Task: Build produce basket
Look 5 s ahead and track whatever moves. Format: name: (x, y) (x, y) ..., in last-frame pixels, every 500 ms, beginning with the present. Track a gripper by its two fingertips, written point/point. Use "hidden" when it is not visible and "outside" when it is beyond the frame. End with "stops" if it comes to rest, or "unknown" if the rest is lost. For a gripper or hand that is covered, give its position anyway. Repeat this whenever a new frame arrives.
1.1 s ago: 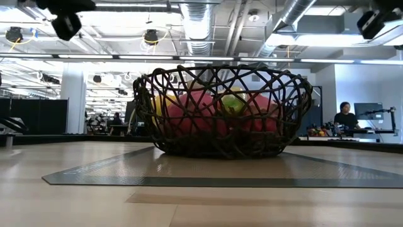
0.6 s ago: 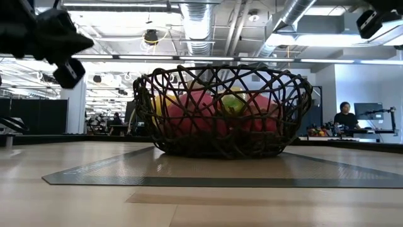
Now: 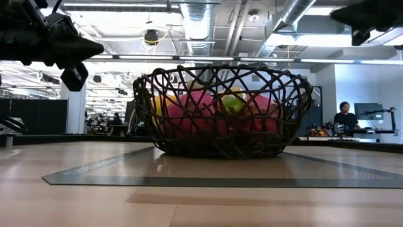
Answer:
robot's left gripper: (102, 49)/(102, 49) (104, 51)/(104, 51) (105, 57)/(105, 57) (105, 60)/(105, 60) stops
robot's right gripper: (334, 11)/(334, 11) (328, 39)/(328, 39) (315, 57)/(315, 57) (312, 64)/(311, 66) stops

